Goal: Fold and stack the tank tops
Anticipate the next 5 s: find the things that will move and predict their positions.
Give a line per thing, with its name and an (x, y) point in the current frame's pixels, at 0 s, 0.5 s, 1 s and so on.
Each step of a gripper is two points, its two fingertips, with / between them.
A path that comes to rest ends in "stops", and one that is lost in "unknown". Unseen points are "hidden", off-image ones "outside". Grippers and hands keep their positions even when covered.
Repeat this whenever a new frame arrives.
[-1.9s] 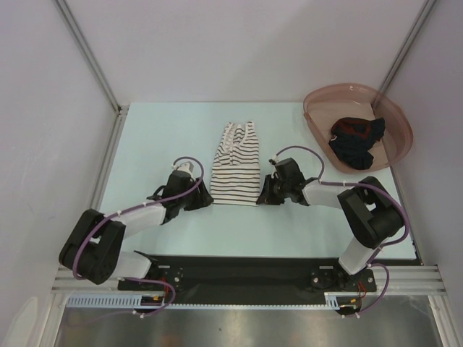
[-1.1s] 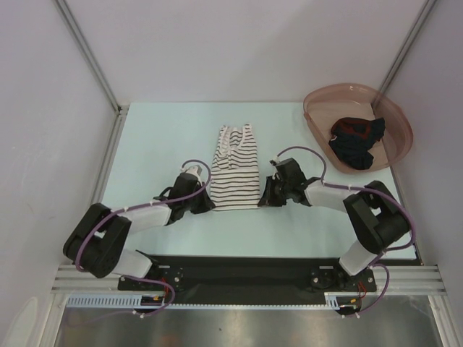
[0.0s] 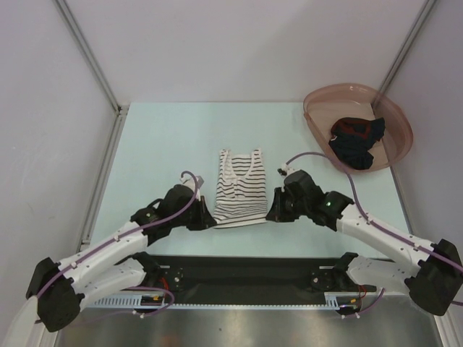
black and white striped tank top: (241, 191) (241, 184) (239, 179) (239, 172) (241, 168) (244, 166) (245, 165) (245, 165) (245, 165) (244, 162) (243, 158)
robot's left gripper: (215, 222)/(215, 222) (216, 195)/(216, 195) (215, 172)/(215, 172) (216, 161)/(216, 161) (209, 154)/(218, 149) (204, 152)/(217, 146) (216, 143)/(231, 140) (219, 152)/(231, 150) (229, 149)/(229, 149) (226, 150)/(226, 150) (220, 142)/(220, 142)
robot's right gripper: (267, 218)/(267, 218) (270, 189)/(270, 189) (267, 168)/(267, 168) (266, 154)/(266, 154) (269, 146)/(269, 146) (266, 141)/(277, 146) (264, 148)/(273, 151) (264, 151)/(270, 153) (266, 153)/(266, 153) (264, 149)/(264, 149) (260, 133)/(260, 133)

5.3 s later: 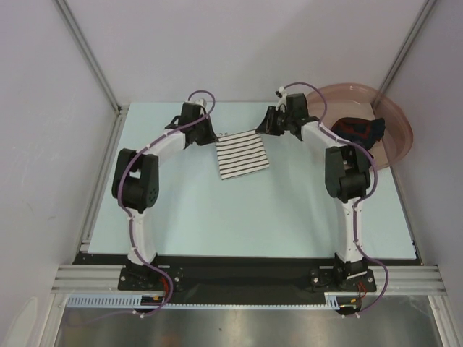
robot's left gripper: (217, 140)/(217, 140) (202, 147)/(219, 142) (211, 142)/(226, 138) (213, 145)/(224, 142) (218, 146)/(222, 145) (221, 145)/(221, 145) (224, 140)/(225, 140) (217, 142)/(231, 139) (216, 133)/(231, 131) (230, 146)/(240, 144) (229, 146)/(239, 144)
robot's right gripper: (257, 132)/(260, 132) (256, 143)/(264, 145) (253, 133)/(260, 134) (253, 136)/(259, 137) (253, 138)/(253, 138) (257, 140)/(257, 140) (262, 132)/(262, 132) (258, 135)/(263, 136) (260, 142)/(260, 142) (249, 169)/(249, 169) (250, 169)/(250, 169)

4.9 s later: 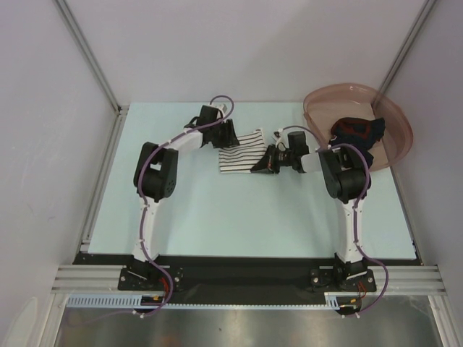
black and white striped tank top: (243, 153) (243, 153) (243, 153) (243, 153) (243, 153) (243, 153) (243, 154) (252, 170) (284, 203) (307, 209) (309, 209)
robot's left gripper: (229, 146)/(239, 144) (224, 149)/(236, 147) (242, 156)/(250, 154) (236, 174)/(244, 172) (221, 169)/(234, 166) (210, 161)/(226, 158) (215, 164)/(224, 162) (229, 174)/(229, 174) (264, 214)/(264, 214) (287, 222)/(299, 225) (261, 216)/(281, 221)
robot's right gripper: (251, 170)/(251, 170) (247, 151)/(247, 151) (251, 164)/(251, 164) (249, 137)/(249, 137) (248, 147)/(251, 149) (256, 148)/(265, 150) (263, 157)/(268, 158) (272, 175)/(272, 175) (311, 211)/(311, 211) (332, 207)/(344, 218) (332, 200)/(344, 213)

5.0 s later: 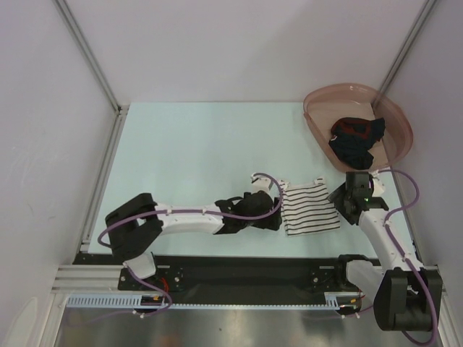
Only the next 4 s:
black and white striped tank top: (309, 209) (309, 209) (315, 207) (324, 203) (334, 199) (346, 201) stops
robot's left gripper: (261, 216)/(281, 221) (246, 210)/(266, 214) (237, 208)/(256, 212) (234, 207)/(253, 211) (235, 207)/(254, 211) (234, 205)/(253, 210) (228, 205)/(248, 209) (196, 203)/(219, 205) (187, 207)/(209, 210)
robot's right gripper: (332, 200)/(344, 213) (331, 202)/(336, 212) (321, 201)/(326, 210) (332, 204)/(333, 205) (354, 199)/(355, 201) (370, 201)/(376, 212) (348, 168)/(368, 185) (289, 189)/(308, 188) (276, 198)/(294, 191)

